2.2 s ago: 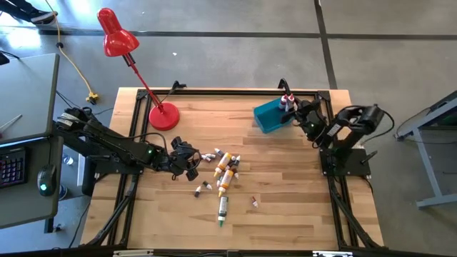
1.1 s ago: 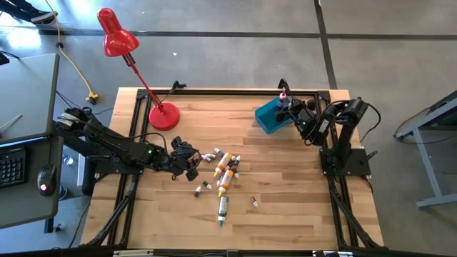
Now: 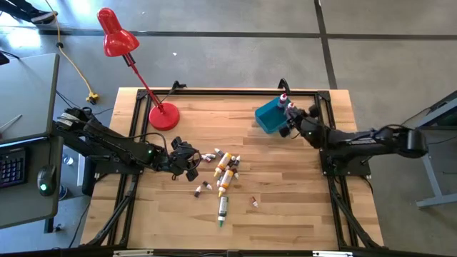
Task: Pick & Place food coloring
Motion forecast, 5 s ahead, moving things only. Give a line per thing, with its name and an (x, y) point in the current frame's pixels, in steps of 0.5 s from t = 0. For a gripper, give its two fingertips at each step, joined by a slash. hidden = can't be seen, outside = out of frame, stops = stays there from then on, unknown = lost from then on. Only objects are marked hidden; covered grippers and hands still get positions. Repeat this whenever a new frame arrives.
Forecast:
robot's left gripper: (199, 152)/(203, 159) (200, 154)/(203, 161) (200, 155)/(203, 162) (200, 154)/(203, 162) (200, 153)/(203, 161) (200, 152)/(203, 160) (201, 151)/(204, 158) (205, 158)/(208, 166) (213, 188)/(208, 197) (219, 179)/(212, 184) (220, 160)/(213, 161)
robot's right gripper: (286, 110)/(289, 108) (289, 111)/(289, 111) (292, 113)/(292, 113) (291, 113)/(291, 113) (289, 108)/(289, 108) (290, 109)/(290, 109) (290, 107)/(290, 107) (290, 103)/(290, 103) (281, 119)/(281, 119) (276, 140)/(276, 140) (275, 146)/(275, 146)

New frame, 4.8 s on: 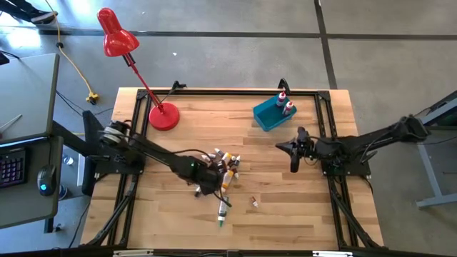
yellow food coloring bottle: (223, 163) (224, 159) (224, 158) (225, 157) (225, 156) (226, 156) (226, 156) (226, 156) (227, 154) (233, 142) (247, 116)
robot's left gripper: (218, 169)/(211, 171) (223, 164)/(216, 164) (224, 163)/(217, 161) (223, 167)/(216, 164) (222, 161)/(215, 158) (222, 163)/(216, 159) (223, 166)/(218, 161) (224, 165)/(219, 162) (227, 164)/(223, 163) (238, 154)/(235, 156) (257, 111)/(257, 117)

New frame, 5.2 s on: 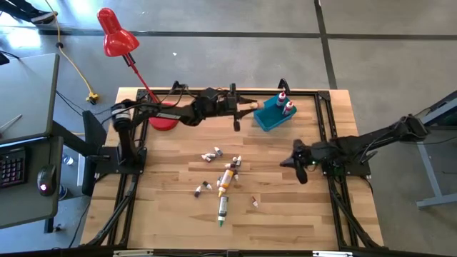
yellow food coloring bottle: (252, 106) (266, 99) (274, 101) (273, 103) (273, 105) stops
robot's left gripper: (258, 104)/(258, 109) (275, 95)/(276, 100) (283, 97)/(285, 102) (282, 100)/(284, 104) (279, 101)/(281, 105) (277, 102)/(280, 107) (277, 102)/(280, 108) (274, 95)/(279, 103) (269, 106)/(270, 107) (269, 109)/(269, 109) (261, 110)/(261, 110)
robot's right gripper: (279, 165)/(279, 165) (284, 170)/(284, 170) (284, 170)/(284, 170) (284, 170)/(284, 170) (284, 169)/(284, 169) (284, 169)/(284, 169) (284, 169)/(284, 169) (284, 169)/(284, 169) (284, 166)/(284, 166) (283, 162)/(283, 162) (292, 128)/(292, 128)

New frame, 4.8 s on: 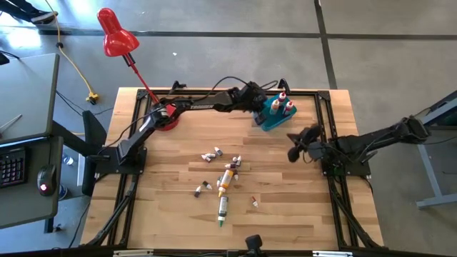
teal plastic bin: (273, 113) (273, 113) (273, 113) (273, 113) (271, 111) (269, 108) stops
robot's left gripper: (266, 107)/(266, 107) (250, 108)/(250, 108) (221, 110)/(221, 110) (217, 115)/(217, 115) (218, 116)/(218, 116) (218, 116)/(218, 116) (216, 112)/(216, 112) (234, 108)/(234, 108) (243, 99)/(243, 99) (237, 98)/(237, 98) (243, 101)/(243, 101)
robot's right gripper: (287, 134)/(287, 134) (299, 120)/(299, 120) (304, 107)/(304, 107) (303, 101)/(303, 101) (298, 103)/(298, 103) (292, 107)/(292, 107) (284, 110)/(284, 110) (288, 104)/(288, 104) stops

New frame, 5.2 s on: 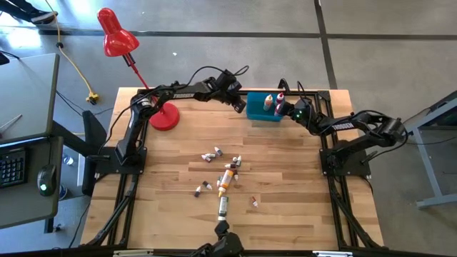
teal plastic bin: (266, 106) (266, 106) (266, 106) (264, 108) (262, 110) (260, 117) (256, 125) (253, 136) (251, 141) stops
dark food coloring bottle with red cap: (279, 100) (279, 100) (279, 100) (278, 102) (276, 104) (273, 110) (271, 117) (267, 127) (264, 133) stops
red food coloring bottle: (279, 109) (279, 109) (279, 109) (277, 111) (275, 113) (273, 120) (271, 128) (268, 138) (265, 146) stops
yellow food coloring bottle: (268, 102) (268, 102) (268, 102) (266, 104) (264, 105) (261, 112) (258, 121) (255, 131) (253, 137) stops
robot's left gripper: (243, 102)/(243, 102) (247, 102)/(247, 102) (241, 105)/(241, 105) (247, 105)/(247, 105) (245, 110)/(245, 110) (241, 118)/(241, 118) (239, 131)/(239, 131) (235, 142)/(235, 142) (226, 144)/(226, 144) (218, 133)/(218, 133) (214, 120)/(214, 120)
robot's right gripper: (286, 105)/(286, 105) (285, 106)/(285, 106) (284, 106)/(284, 106) (284, 107)/(284, 107) (279, 111)/(279, 111) (275, 115)/(275, 115) (272, 126)/(272, 126) (270, 139)/(270, 139) (270, 143)/(270, 143) (270, 141)/(270, 141) (278, 136)/(278, 136)

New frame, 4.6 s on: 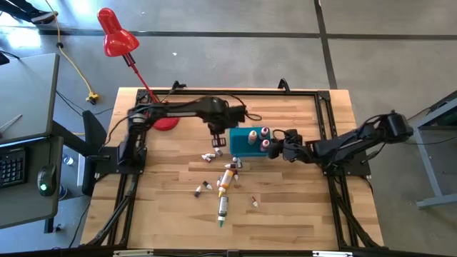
yellow food coloring bottle: (252, 138) (252, 138) (252, 138) (252, 138) (255, 138) (257, 138) (261, 139) (265, 140) stops
robot's left gripper: (217, 130)/(217, 130) (216, 123)/(216, 123) (236, 130)/(236, 130) (248, 134)/(248, 134) (251, 139)/(251, 139) (254, 139)/(254, 139) (256, 142)/(256, 142) (260, 140)/(260, 140) (251, 132)/(251, 132) (205, 132)/(205, 132) (196, 148)/(196, 148)
robot's right gripper: (271, 140)/(271, 140) (280, 136)/(280, 136) (286, 128)/(286, 128) (286, 125)/(286, 125) (285, 122)/(285, 122) (285, 122)/(285, 122) (285, 122)/(285, 122) (284, 123)/(284, 123) (280, 129)/(280, 129) (258, 154)/(258, 153) (235, 177)/(234, 170)

